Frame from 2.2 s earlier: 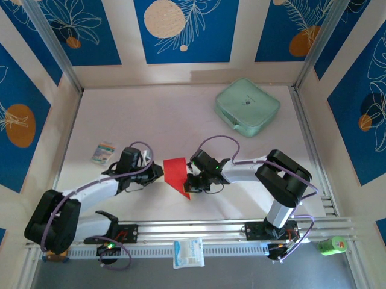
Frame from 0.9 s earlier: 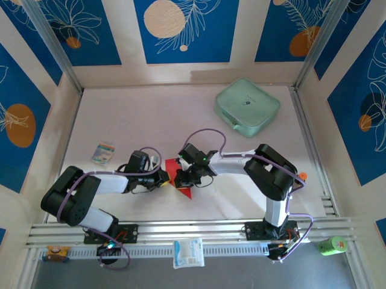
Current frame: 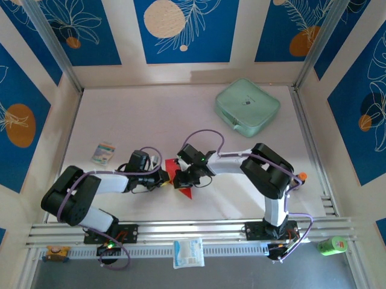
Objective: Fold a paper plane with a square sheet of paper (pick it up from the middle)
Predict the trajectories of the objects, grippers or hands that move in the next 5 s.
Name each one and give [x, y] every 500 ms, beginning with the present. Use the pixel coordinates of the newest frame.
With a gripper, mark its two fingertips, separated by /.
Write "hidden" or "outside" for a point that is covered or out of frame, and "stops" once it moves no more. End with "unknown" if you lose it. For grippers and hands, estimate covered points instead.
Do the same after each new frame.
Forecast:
red folded paper: [178, 175] [178, 175] [177, 175] [177, 175] [177, 175] [178, 175] [180, 175] [182, 174] [184, 173] stops
robot's left gripper: [170, 180]/[170, 180] [170, 180]/[170, 180] [167, 181]/[169, 180] [151, 175]/[163, 169] [148, 177]/[165, 171] [159, 180]/[171, 173] [166, 177]/[174, 172] [170, 173]/[175, 169] [171, 173]/[176, 169] [173, 171]/[175, 169] [175, 170]/[175, 169]
robot's right gripper: [176, 188]/[177, 188] [192, 199]/[193, 199] [190, 186]/[196, 186] [186, 181]/[192, 181] [186, 179]/[188, 179] [188, 179]/[188, 179] [190, 178]/[191, 178] [192, 178]/[193, 178] stops

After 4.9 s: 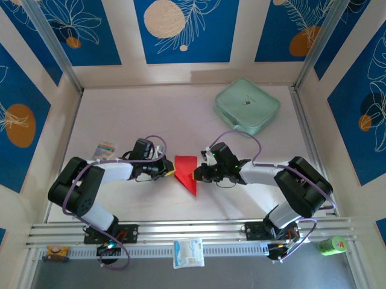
red folded paper: [186, 173] [183, 170] [179, 170] stops
robot's left gripper: [174, 170]/[175, 169] [171, 167]/[172, 167] [167, 166]/[168, 166] [167, 166]/[167, 166] [167, 167]/[167, 166] [161, 169]/[170, 163] [166, 167]/[170, 164] [169, 167]/[169, 166] stops
robot's right gripper: [194, 176]/[194, 176] [198, 174]/[205, 174] [183, 186]/[188, 180] [180, 183]/[184, 178] [183, 180]/[184, 178] [184, 180]/[185, 178] [184, 180]/[186, 178] stops

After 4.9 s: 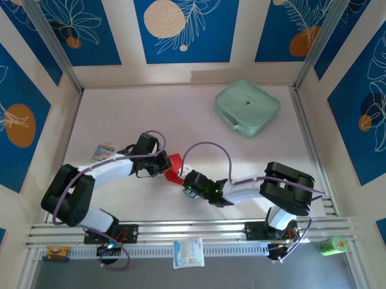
red folded paper: [177, 170] [177, 170] [177, 170] [178, 170] [179, 170] [181, 170] [183, 170] stops
robot's left gripper: [171, 167]/[171, 166] [171, 167]/[171, 166] [171, 167]/[171, 166] [169, 168]/[173, 165] [162, 166]/[171, 159] [165, 166]/[168, 163] [175, 171]/[175, 171] stops

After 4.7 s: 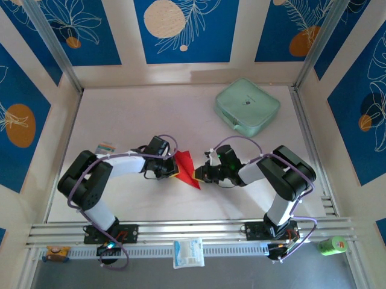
robot's left gripper: [177, 173]/[177, 173] [177, 173]/[177, 173] [178, 168]/[179, 167] [187, 164]/[187, 164] [186, 165]/[186, 165] [187, 165]/[187, 164] [182, 163]/[183, 163] [180, 169]/[181, 169] [181, 169]/[181, 169] [179, 170]/[181, 169] [172, 167]/[183, 160]

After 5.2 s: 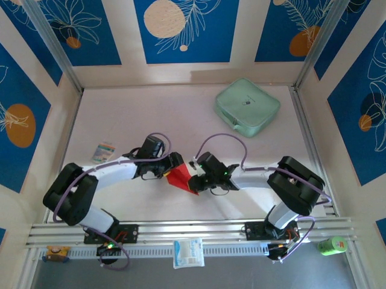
robot's left gripper: [170, 171]/[182, 163] [173, 170]/[174, 169] [174, 168]/[174, 168] [174, 169]/[174, 169] [174, 169]/[174, 169] [173, 170]/[174, 170] [173, 170]/[174, 170] [172, 171]/[175, 169] [166, 165]/[172, 161] [173, 170]/[173, 169] [175, 173]/[175, 173]
robot's right gripper: [190, 185]/[191, 185] [188, 185]/[191, 183] [183, 191]/[192, 179] [185, 185]/[190, 178] [186, 184]/[191, 178] [186, 184]/[189, 179] [185, 183]/[189, 179] [187, 183]/[188, 182] [188, 180]/[189, 179] [189, 178]/[190, 178] [190, 178]/[191, 178]

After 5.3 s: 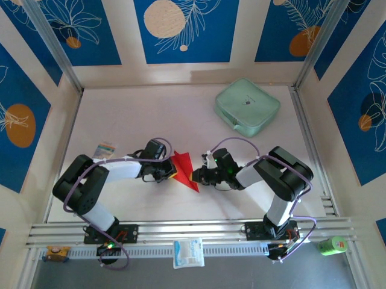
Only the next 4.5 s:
robot's left gripper: [175, 173]/[176, 173] [175, 173]/[175, 173] [173, 173]/[173, 173] [172, 173]/[173, 172] [181, 161]/[183, 160] [184, 163]/[185, 162] stops

